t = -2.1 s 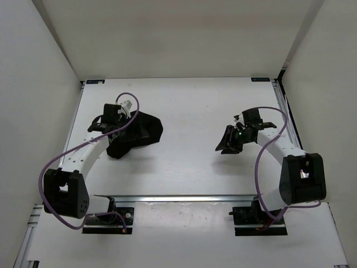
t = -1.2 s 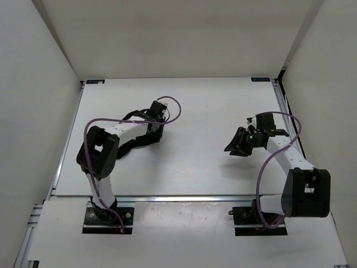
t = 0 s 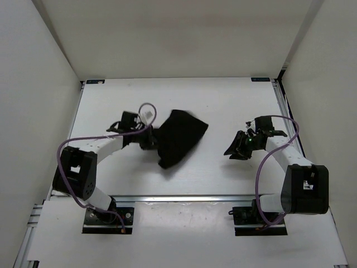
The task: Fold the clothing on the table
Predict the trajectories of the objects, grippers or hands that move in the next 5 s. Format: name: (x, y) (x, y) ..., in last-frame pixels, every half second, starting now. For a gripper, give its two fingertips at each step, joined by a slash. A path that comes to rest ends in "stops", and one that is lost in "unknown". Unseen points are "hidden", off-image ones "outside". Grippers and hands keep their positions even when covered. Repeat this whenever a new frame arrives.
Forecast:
black garment: (178, 136) (178, 134) (181, 140) (186, 147) (190, 155) (191, 155) (190, 155) (191, 154) (195, 151) (201, 157) (201, 157)
robot's left gripper: (163, 147)/(163, 147) (163, 144)/(163, 144) (174, 153)/(174, 153) (179, 172)/(179, 172) (184, 172)/(184, 172) (184, 171)/(184, 171) (182, 170)/(182, 170) (181, 169)/(181, 169) (177, 167)/(177, 167) (179, 170)/(179, 170) (180, 171)/(180, 171)
robot's right gripper: (225, 154)/(229, 157) (224, 155)/(229, 158) (206, 140)/(209, 141) (201, 160)/(206, 164) (199, 167)/(203, 171) (198, 170)/(201, 173) (197, 171)/(200, 172) (199, 174)/(199, 174) (224, 175)/(224, 175) (227, 174)/(233, 178) (208, 181)/(213, 185)

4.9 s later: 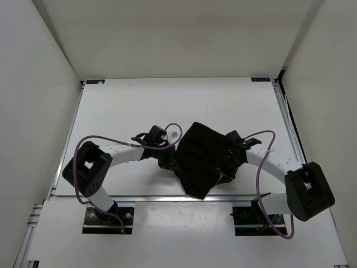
black garment: (201, 157) (201, 157) (201, 157) (207, 158) (194, 138) (170, 107) (194, 147) (187, 144) (176, 109) (173, 120) (171, 131)
robot's left gripper: (180, 171)/(180, 171) (179, 169)/(179, 169) (178, 168)/(178, 168) (168, 179)/(174, 179) (157, 164)/(165, 163) (149, 159)/(156, 157) (153, 161)/(160, 159) (169, 137)/(178, 135) (144, 139)/(153, 135) (144, 143)/(153, 139) (144, 142)/(153, 139)
robot's right gripper: (212, 179)/(217, 183) (205, 187)/(210, 192) (208, 187)/(208, 187) (227, 178)/(227, 178) (212, 138)/(212, 138) (178, 94)/(178, 94) (226, 153)/(226, 153) (208, 138)/(208, 138) (194, 90)/(194, 90) (195, 99)/(195, 99) (187, 108)/(187, 108)

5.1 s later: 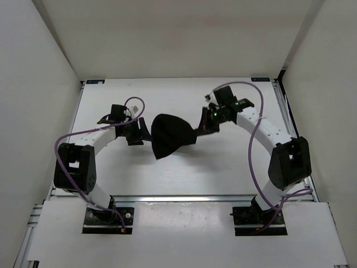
black garment: (170, 134) (173, 140) (172, 139) (171, 138) (171, 134) (171, 130) (178, 133) (182, 136) (183, 136) (184, 137) (186, 141)
robot's left gripper: (144, 143)/(152, 140) (165, 132)/(173, 131) (156, 136)/(165, 138) (156, 134)/(164, 135) (166, 130)/(168, 130) (163, 115)/(163, 115) (134, 119)/(134, 119) (148, 134)/(152, 131) (160, 138)/(163, 135) (169, 136)/(171, 134) (169, 160)/(169, 160)
robot's right gripper: (195, 134)/(195, 134) (194, 140)/(194, 140) (192, 134)/(192, 134) (188, 132)/(188, 132) (185, 131)/(185, 131) (193, 128)/(193, 128) (205, 126)/(205, 126) (207, 132)/(207, 132) (208, 132)/(208, 132) (209, 131)/(209, 131) (216, 130)/(216, 130)

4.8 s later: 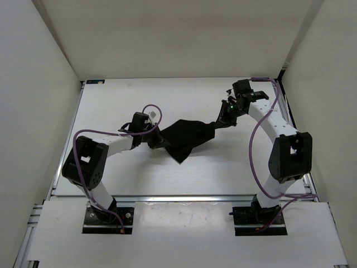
black garment: (186, 137) (187, 148) (206, 129) (207, 126) (184, 125) (178, 134) (183, 142) (184, 141) (186, 139) (185, 131) (187, 114)
robot's left gripper: (170, 145)/(170, 145) (169, 168)/(171, 167) (139, 136)/(148, 128) (140, 161)/(149, 153) (136, 163)/(146, 156) (138, 164)/(148, 157) (153, 162)/(157, 159) (159, 155)/(163, 152) (165, 155)/(165, 155) (157, 146)/(157, 146) (162, 109)/(162, 109)
robot's right gripper: (214, 128)/(214, 128) (215, 138)/(215, 138) (230, 107)/(230, 107) (192, 117)/(192, 117) (194, 82)/(194, 82) (212, 165)/(212, 165) (211, 168)/(211, 168) (213, 163)/(213, 163) (216, 164)/(216, 164) (218, 163)/(218, 163) (217, 108)/(217, 108)

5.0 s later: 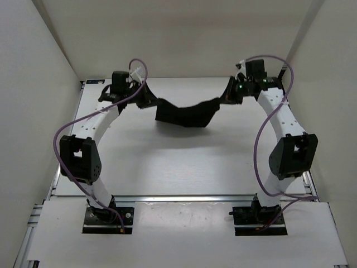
black garment: (187, 113) (186, 105) (185, 136) (196, 135) (199, 128) (201, 134) (202, 136) (204, 138) (207, 138) (206, 139) (204, 140)
robot's left gripper: (162, 104)/(162, 104) (156, 95)/(156, 95) (150, 105)/(150, 105) (172, 117)/(172, 117) (172, 112)/(172, 112) (174, 138)/(174, 138) (175, 141)/(175, 141) (179, 153)/(179, 153) (176, 155)/(177, 153) (190, 131)/(190, 131) (182, 143)/(182, 143)
robot's right gripper: (218, 102)/(218, 102) (221, 108)/(221, 108) (233, 110)/(233, 110) (224, 111)/(224, 111) (225, 112)/(225, 112) (226, 134)/(226, 134) (232, 126)/(232, 126) (233, 131)/(233, 131) (240, 125)/(242, 127) (225, 120)/(225, 120) (224, 135)/(224, 135)

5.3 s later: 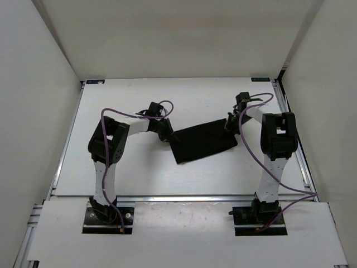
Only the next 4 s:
black garment: (203, 141) (194, 142) (191, 143) (189, 143) (187, 142) (189, 142) (191, 141) (188, 141) (184, 141)
robot's left gripper: (179, 142)/(179, 142) (169, 136)/(169, 136) (161, 129)/(161, 129) (154, 137)/(154, 137) (158, 144)/(158, 144) (172, 150)/(172, 150) (175, 153)/(175, 153) (172, 151)/(172, 151) (170, 150)/(170, 150)
robot's right gripper: (221, 139)/(221, 139) (218, 130)/(225, 134) (222, 149)/(229, 154) (218, 146)/(222, 151) (218, 151)/(218, 151) (230, 149)/(230, 149) (207, 127)/(207, 127) (185, 134)/(185, 134) (176, 139)/(176, 139)

